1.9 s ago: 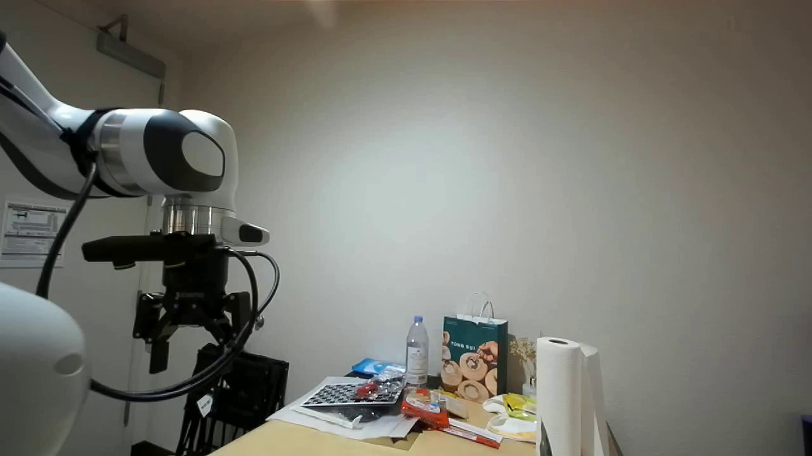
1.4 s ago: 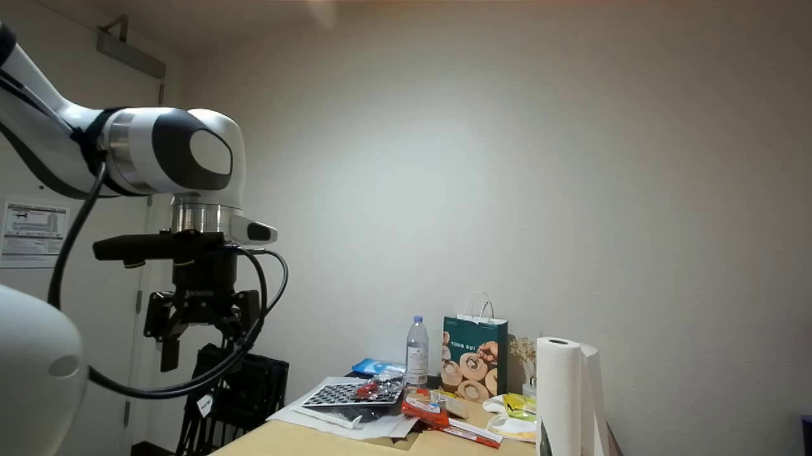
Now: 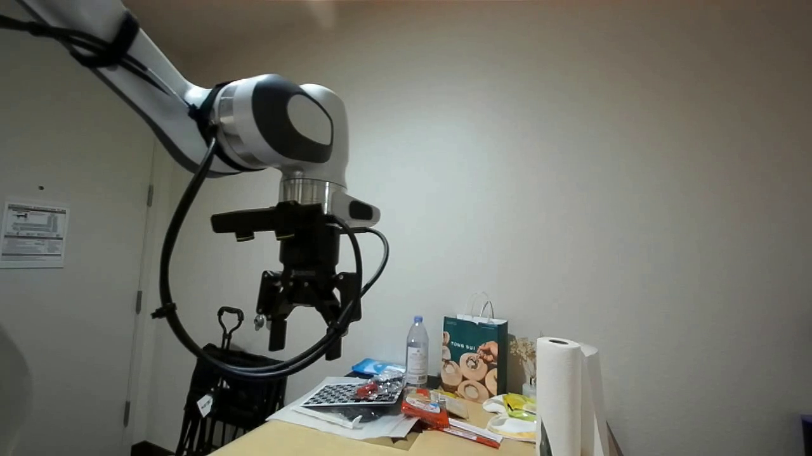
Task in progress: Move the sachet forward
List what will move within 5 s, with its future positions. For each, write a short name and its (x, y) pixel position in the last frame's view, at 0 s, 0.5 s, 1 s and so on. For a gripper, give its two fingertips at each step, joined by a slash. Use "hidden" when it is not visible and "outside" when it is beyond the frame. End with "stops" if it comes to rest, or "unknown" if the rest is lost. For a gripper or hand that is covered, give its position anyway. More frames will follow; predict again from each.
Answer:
gripper: (330, 359)/(278, 351) (382, 385)/(332, 369) (384, 387)/(335, 371) (436, 384)/(386, 366) (479, 381)/(429, 364) (486, 380)/(436, 364) (511, 388)/(462, 373) (531, 441)/(476, 421) (539, 447)/(483, 427) outside/(520, 455) outside/(522, 449)

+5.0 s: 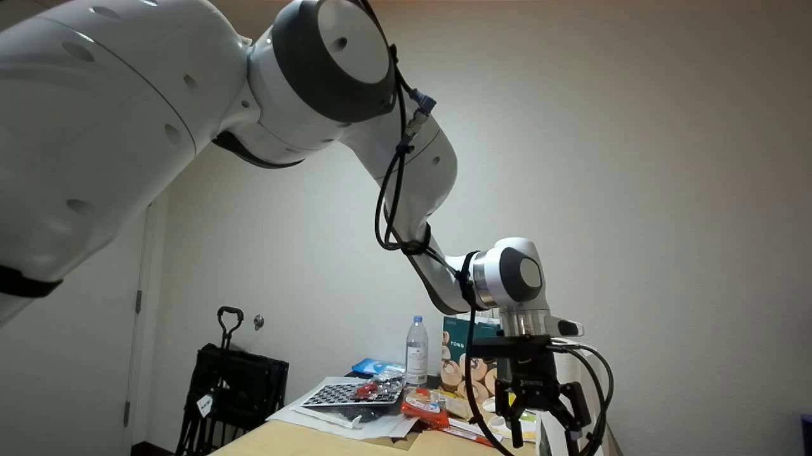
green sachet: (546, 448) (546, 448) (546, 448) (546, 448) (546, 448) (550, 450) (554, 451) (552, 451) (549, 451) (534, 446) (490, 429)
gripper: outside/(522, 449) outside/(526, 455) outside outside outside outside outside outside outside (547, 449)/(546, 448) (491, 397)/(491, 397)

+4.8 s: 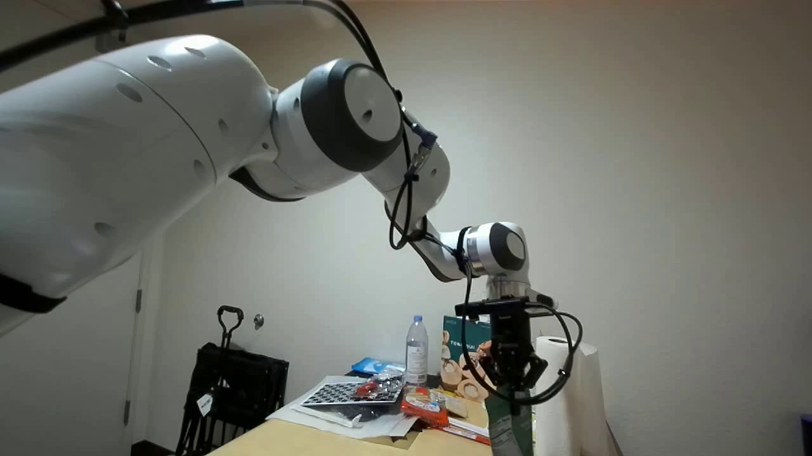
green sachet: (510, 438) (459, 415) (436, 411) (409, 410) (368, 409) (364, 412) (330, 420) (323, 427) (318, 430) (305, 429) (302, 430)
gripper: (515, 416)/(514, 416) (464, 382)/(463, 382) (459, 384)/(458, 384) (400, 374)/(399, 374) (375, 372)/(374, 373) (369, 375)/(368, 375) (336, 382)/(335, 382) (326, 386)/(326, 387) (319, 389)/(318, 389) (306, 386)/(306, 386) (306, 388)/(306, 389)

